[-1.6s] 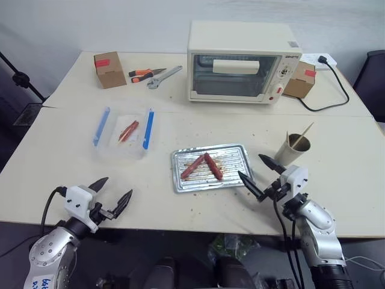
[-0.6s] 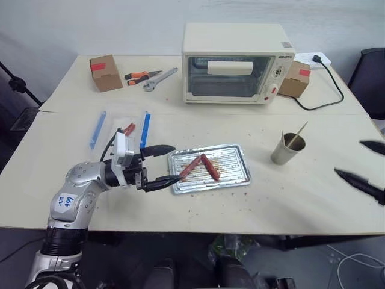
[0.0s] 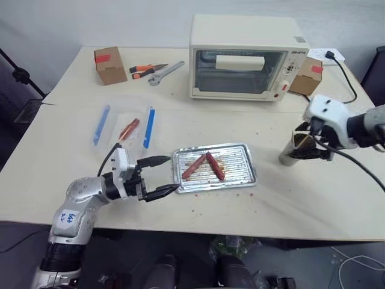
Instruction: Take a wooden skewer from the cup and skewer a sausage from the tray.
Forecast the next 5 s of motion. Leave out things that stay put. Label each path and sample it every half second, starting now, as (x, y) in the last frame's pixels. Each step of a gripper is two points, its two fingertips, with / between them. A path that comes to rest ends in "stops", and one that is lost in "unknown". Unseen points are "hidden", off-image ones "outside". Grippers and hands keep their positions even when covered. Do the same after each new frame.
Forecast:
wooden skewer: (292, 147) (292, 147) (289, 143) (272, 120) (230, 120) (214, 133) (209, 135) (173, 146) (131, 174) (133, 172) (134, 171)
left gripper: (171, 158)/(180, 185) (172, 158)/(181, 186) (174, 157)/(184, 185) (181, 151)/(192, 180) (201, 134)/(214, 163) (213, 124)/(226, 144) (210, 134)/(213, 137) (170, 147)/(173, 150) (132, 173)/(135, 175) (134, 170)/(137, 173) (136, 169)/(139, 172)
right gripper: (295, 129)/(288, 155) (289, 135)/(286, 148) (284, 132)/(284, 135) (279, 96)/(279, 99) (245, 93)/(246, 97) (229, 107)/(231, 111) (235, 116)/(235, 121) (258, 145)/(250, 156) (261, 171)/(251, 194) (223, 159)/(211, 178) (223, 165)/(214, 177)

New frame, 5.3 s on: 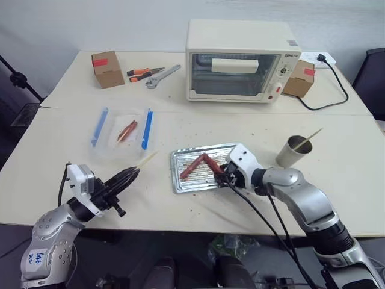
wooden skewer: (136, 169) (140, 171) (159, 181) (168, 184) (168, 183) (168, 183) (168, 183) (171, 184) (175, 190) (173, 187) (170, 184)
red sausage: (214, 166) (224, 167) (219, 175) (215, 182) (215, 183) (215, 184) (215, 184) (217, 185) (221, 186) stops
left gripper: (137, 167)/(140, 170) (141, 169)/(144, 172) (156, 180)/(157, 184) (163, 182)/(164, 187) (163, 182)/(164, 187) (163, 182)/(164, 187) (163, 182)/(164, 187) (165, 182)/(166, 187) (170, 188)/(171, 193) (167, 185)/(168, 190) (164, 182)/(164, 187)
right gripper: (221, 166)/(215, 175) (231, 167)/(226, 175) (230, 174)/(227, 182) (227, 180)/(226, 188) (227, 181)/(226, 189) (227, 182)/(226, 190) (227, 182)/(226, 190) (228, 183)/(227, 191) (230, 181)/(231, 188) stops

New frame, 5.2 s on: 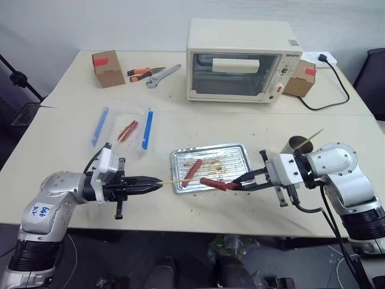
wooden skewer: (169, 182) (173, 183) (175, 183) (172, 181) (176, 182) (180, 184) (183, 187) (192, 187) (176, 172) (141, 143) (124, 131)
red sausage: (220, 185) (220, 185) (219, 184) (219, 184) (219, 184) (220, 185) (216, 187) (213, 185) (193, 167) (150, 136) (127, 125)
left gripper: (162, 181)/(163, 185) (168, 181)/(168, 186) (170, 182)/(171, 187) (167, 179)/(167, 184) (171, 180)/(171, 185) (175, 182)/(176, 187) (178, 185)/(178, 190) (188, 185)/(188, 189) (170, 171)/(171, 176) (133, 138)/(138, 139) (114, 121)/(122, 121)
right gripper: (231, 182)/(232, 190) (231, 182)/(232, 190) (230, 182)/(231, 189) (230, 182)/(231, 189) (230, 182)/(231, 189) (230, 182)/(231, 189) (227, 183)/(228, 190) (226, 179)/(226, 188) (235, 162)/(239, 197) (248, 146)/(237, 179) (251, 135)/(232, 168)

